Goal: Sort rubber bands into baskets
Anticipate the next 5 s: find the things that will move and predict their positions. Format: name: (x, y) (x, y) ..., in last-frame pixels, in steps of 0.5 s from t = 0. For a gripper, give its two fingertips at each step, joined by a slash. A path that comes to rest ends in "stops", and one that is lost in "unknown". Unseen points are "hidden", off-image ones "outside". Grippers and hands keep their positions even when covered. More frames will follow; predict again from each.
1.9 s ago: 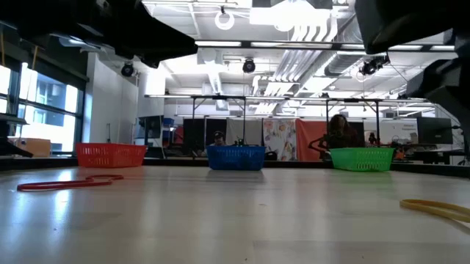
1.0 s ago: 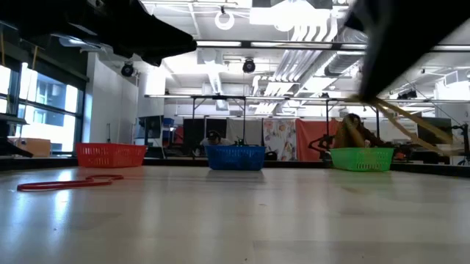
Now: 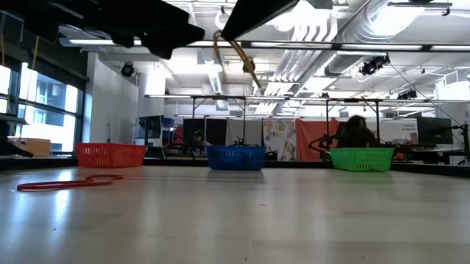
yellow rubber band: (236, 60) (225, 63) (214, 65) (196, 76) (170, 93) (125, 113) (114, 138) hidden hidden hidden hidden
robot's left gripper: (202, 32)/(187, 19) (226, 44)/(214, 35) (218, 55)/(217, 55) (212, 72)/(212, 72) (178, 88)/(178, 88) (130, 103)/(130, 103) (119, 128)/(119, 128) (117, 139)/(119, 140) (134, 117)/(139, 118) (146, 73)/(140, 68) (76, 97)/(53, 94)
robot's right gripper: (228, 40)/(228, 40) (221, 35)/(221, 35) (221, 33)/(221, 33) (218, 26)/(224, 28) (254, 46)/(255, 46) (259, 51)/(259, 51) (259, 51)/(259, 51) (259, 52)/(259, 52) (259, 53)/(259, 53) (256, 60)/(256, 60) (244, 105)/(244, 105)

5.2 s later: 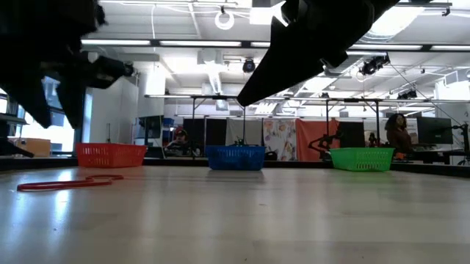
red rubber band: (70, 183) (70, 183) (70, 183) (87, 172) (131, 144) (174, 116) (197, 96) (206, 87) (224, 96) (282, 92) (330, 95)
robot's left gripper: (75, 125)/(52, 125) (91, 154)/(72, 155) (95, 178)/(87, 179) (94, 176)/(94, 176) (143, 107)/(143, 107) (181, 69)/(181, 69) (196, 42)/(196, 42) (204, 17)/(201, 15) (204, 29)/(200, 23) (200, 27)/(196, 21) (200, 29)/(196, 22)
robot's right gripper: (241, 104)/(241, 104) (235, 107)/(235, 107) (235, 107)/(235, 107) (235, 106)/(235, 106) (213, 85)/(213, 85) (186, 67)/(202, 76) (182, 67)/(197, 73) (186, 62)/(186, 63) (207, 72)/(207, 72) (274, 70)/(274, 70) (324, 72)/(324, 72)

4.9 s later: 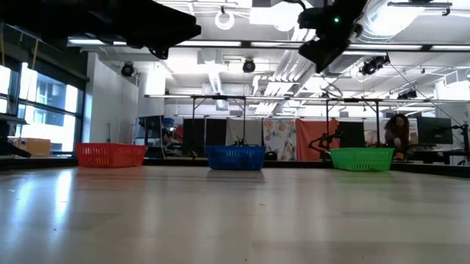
red rubber band: (328, 89) (338, 120) (345, 144) hidden hidden hidden hidden hidden hidden hidden hidden
robot's right gripper: (316, 72)/(316, 72) (347, 102)/(347, 102) (353, 128)/(353, 128) (353, 134)/(356, 133) (354, 140)/(364, 138) (352, 136)/(362, 136) (348, 143)/(359, 143) (351, 148)/(362, 147) (354, 154)/(364, 153) (356, 146)/(366, 144) (360, 164)/(360, 164)

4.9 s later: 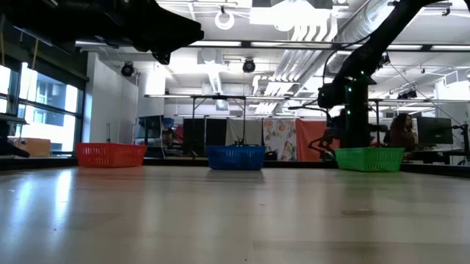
robot's left gripper: (203, 34)/(201, 28) (198, 28)/(198, 28) (194, 23)/(194, 23) (189, 27)/(189, 27) (161, 33)/(161, 33) (155, 33)/(155, 33) (151, 35)/(151, 35) (128, 36)/(128, 36) (118, 48)/(118, 48) (125, 67)/(125, 67) (125, 69)/(125, 69)
robot's right gripper: (357, 161)/(358, 161) (348, 132)/(348, 132) (308, 108)/(308, 108) (292, 91)/(292, 91) (291, 87)/(291, 87) (298, 92)/(298, 92) (335, 97)/(335, 97) (343, 86)/(343, 86) (351, 86)/(351, 86) (356, 90)/(356, 90) (355, 95)/(355, 95)

